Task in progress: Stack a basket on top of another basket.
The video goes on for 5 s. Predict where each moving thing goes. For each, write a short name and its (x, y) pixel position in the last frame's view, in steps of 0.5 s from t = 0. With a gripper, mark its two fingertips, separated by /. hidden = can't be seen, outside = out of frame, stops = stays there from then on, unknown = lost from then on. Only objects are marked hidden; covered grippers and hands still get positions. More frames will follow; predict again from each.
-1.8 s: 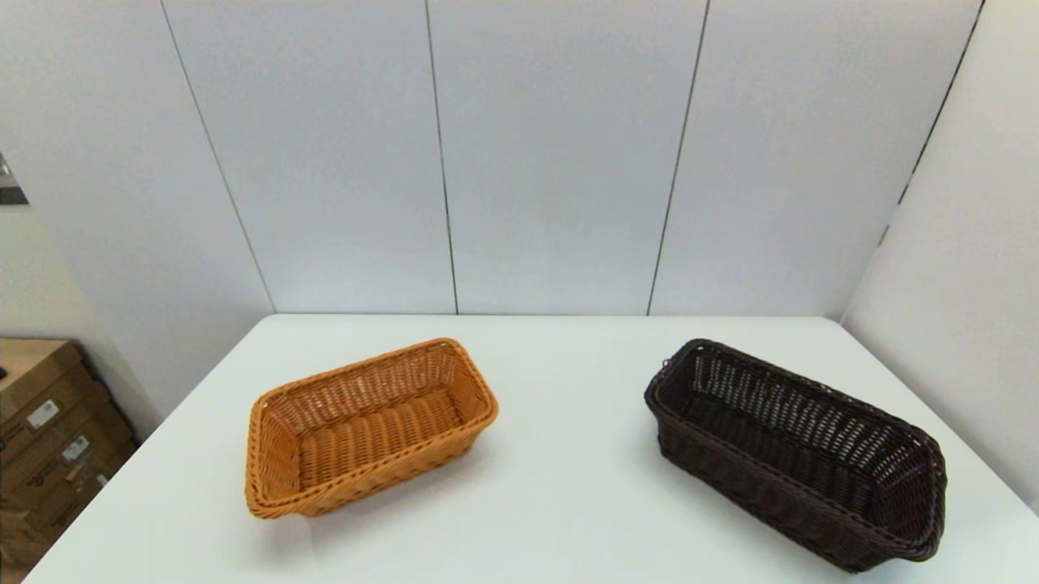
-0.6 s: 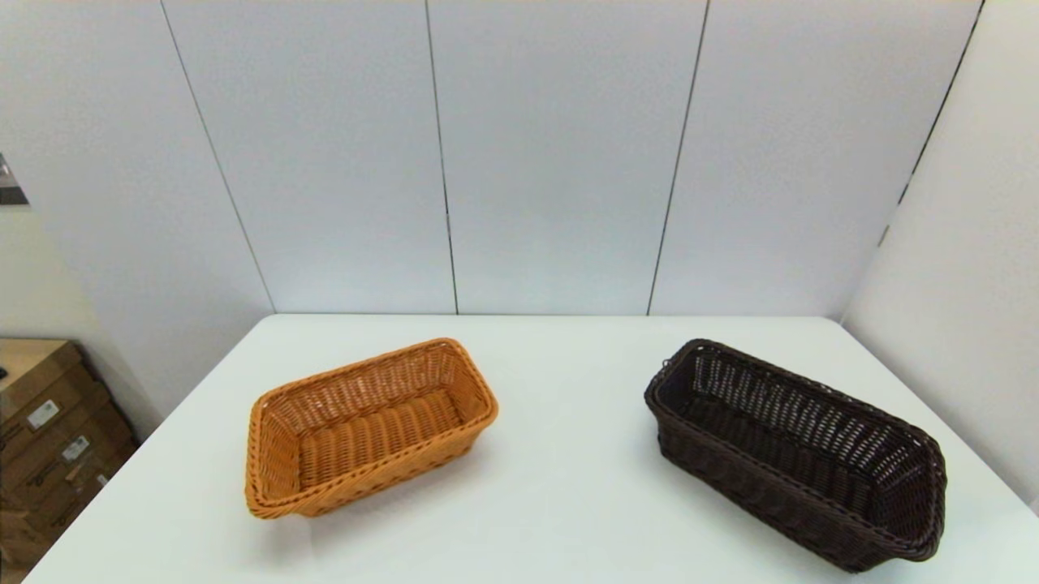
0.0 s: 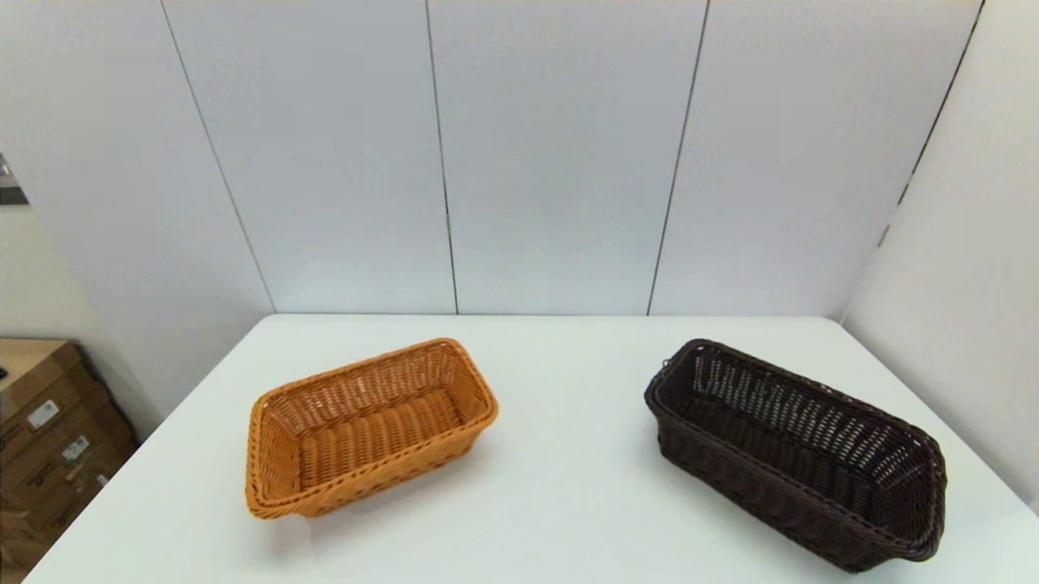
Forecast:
orange wicker basket: (372, 428) (372, 428) (372, 428) (372, 428) (372, 428) (372, 428) (372, 428) (372, 428) (376, 426) (390, 418) (427, 424)
robot's left gripper: outside outside/(120, 510) (92, 443)/(201, 428) (162, 479)/(258, 444) (196, 498)/(285, 456) (221, 496)/(303, 454) (239, 484)/(316, 445) (254, 484)/(317, 452) (289, 472)/(299, 467) (298, 455)/(307, 450) (330, 438)/(339, 434)

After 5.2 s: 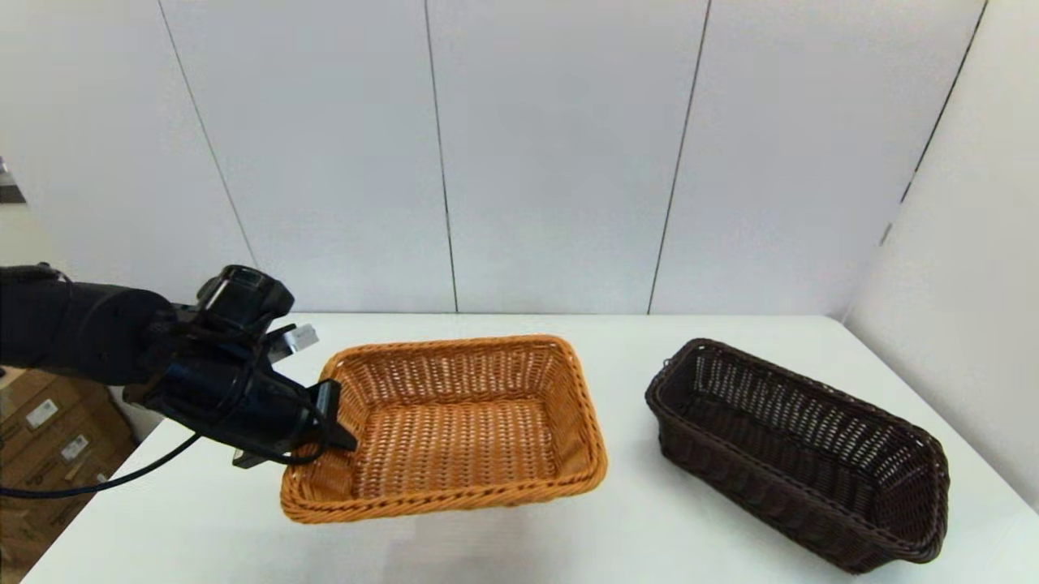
orange wicker basket: (446, 430) (479, 439) (509, 448) (522, 456) (523, 458) (524, 461) stops
robot's left gripper: (350, 445)/(359, 441) (390, 453)/(399, 450) (415, 452)/(423, 450) (426, 459)/(435, 457) (425, 460)/(433, 458) (424, 461)/(433, 458) (410, 464)/(449, 454) (379, 422)/(435, 404) (243, 444)/(323, 437) outside outside

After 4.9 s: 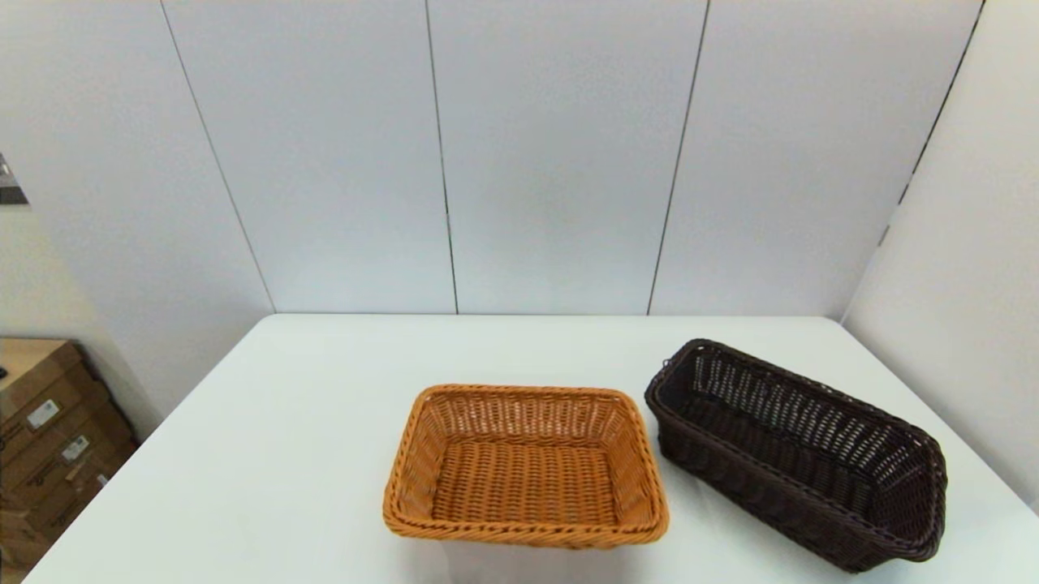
robot's right gripper: outside outside outside outside outside outside outside outside outside (1015, 529)/outside (869, 412)/(957, 404)

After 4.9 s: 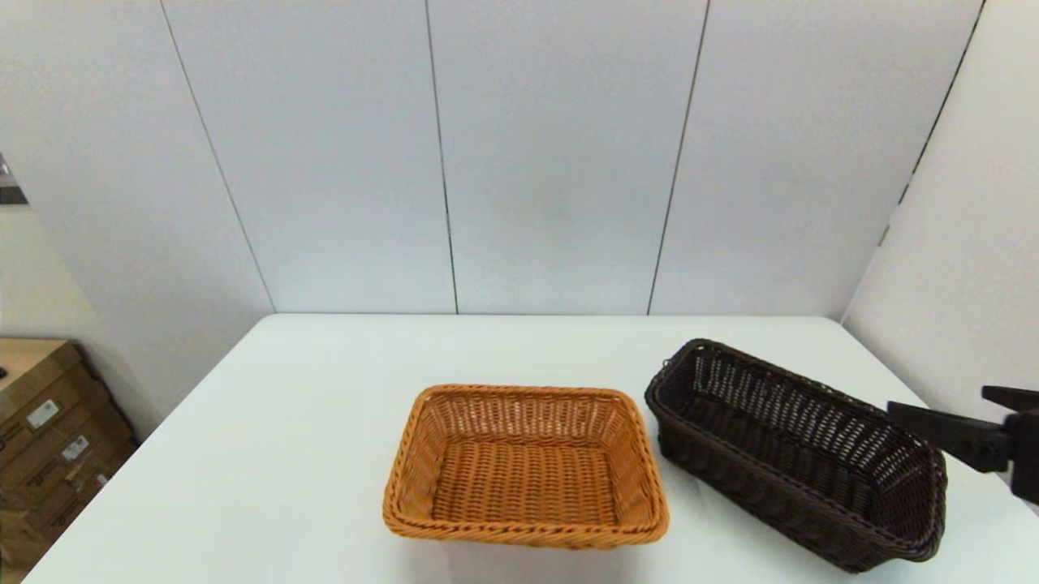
dark brown wicker basket: (799, 453) (799, 453) (799, 453) (799, 453) (799, 453) (799, 453) (799, 453) (799, 453) (804, 451) (817, 448) (829, 445)
robot's right gripper: (886, 419)/(976, 407) (828, 387)/(919, 407) (865, 403)/(962, 429) (888, 438)/(993, 468) (876, 479)/(979, 507) (865, 492)/(965, 521) (861, 491)/(960, 527) (862, 486)/(962, 530) (871, 495)/(947, 528) (899, 507)/(915, 514) (920, 497)/(936, 504)

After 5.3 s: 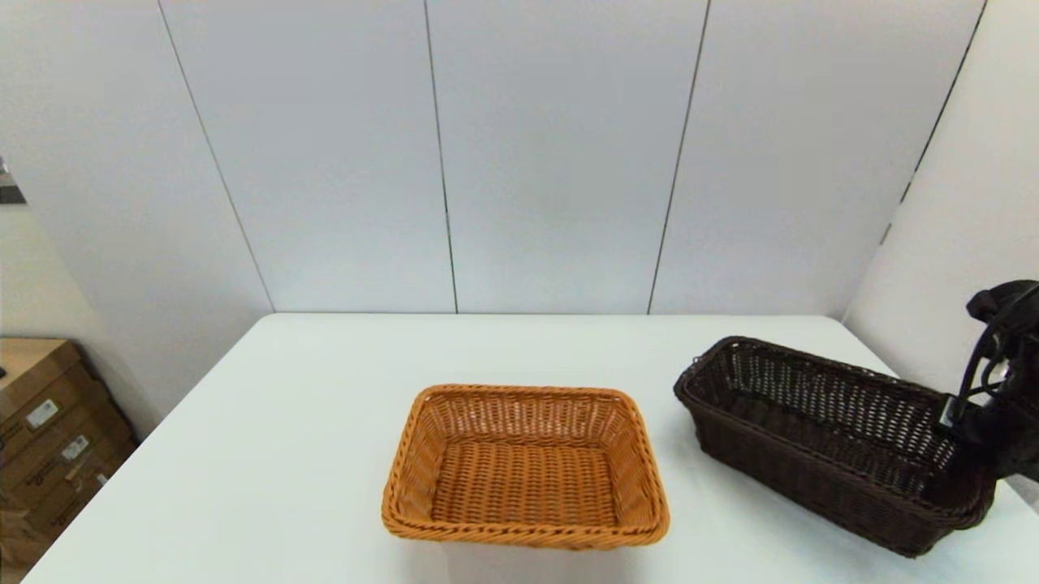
dark brown wicker basket: (836, 443) (859, 415) (862, 375) (802, 411) (716, 478) (657, 502) (600, 470) (541, 452) (511, 431) (509, 406) (542, 399)
robot's right gripper: (944, 483)/(958, 490) (966, 455)/(980, 465) (963, 420)/(975, 430) (898, 417)/(909, 426) (835, 465)/(845, 470) (769, 464)/(780, 466) (708, 439)/(719, 440) (644, 423)/(655, 425) (613, 407)/(623, 409) (613, 394)/(624, 397) (636, 390)/(646, 393)

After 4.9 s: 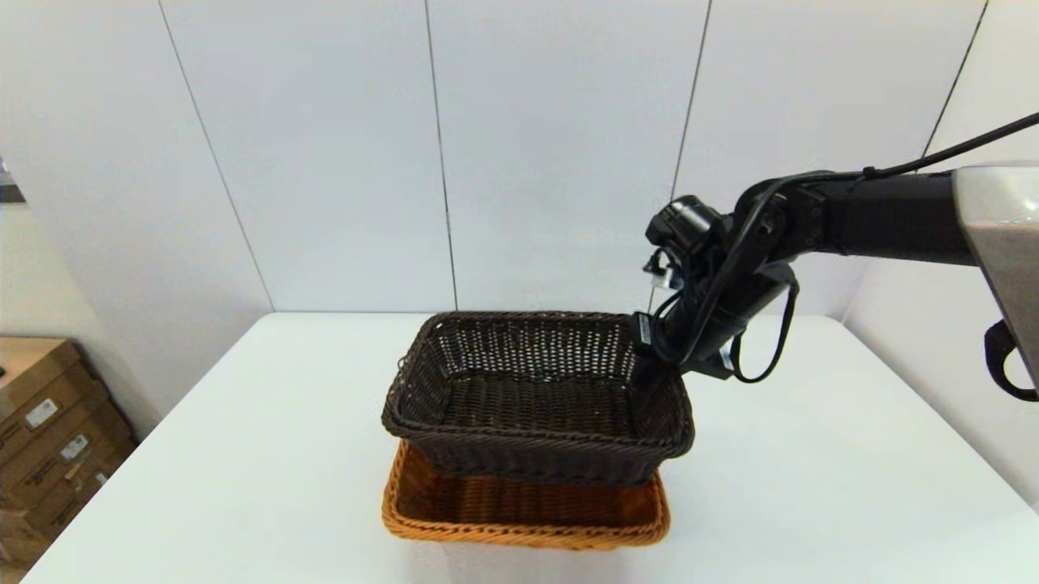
dark brown wicker basket: (542, 397) (538, 407) (528, 417) (523, 425) (526, 420) (533, 417) (534, 417) (525, 416) (517, 416) (515, 417) (526, 414)
robot's right gripper: (634, 390)/(644, 393) (635, 395)/(645, 398) (627, 411)/(637, 414) (625, 413)/(635, 416) (623, 412)/(633, 415) (632, 410)/(641, 413) (629, 409)/(638, 412) (620, 418)/(630, 421) (614, 416)/(624, 419) (614, 411)/(624, 414) (621, 406)/(630, 409)

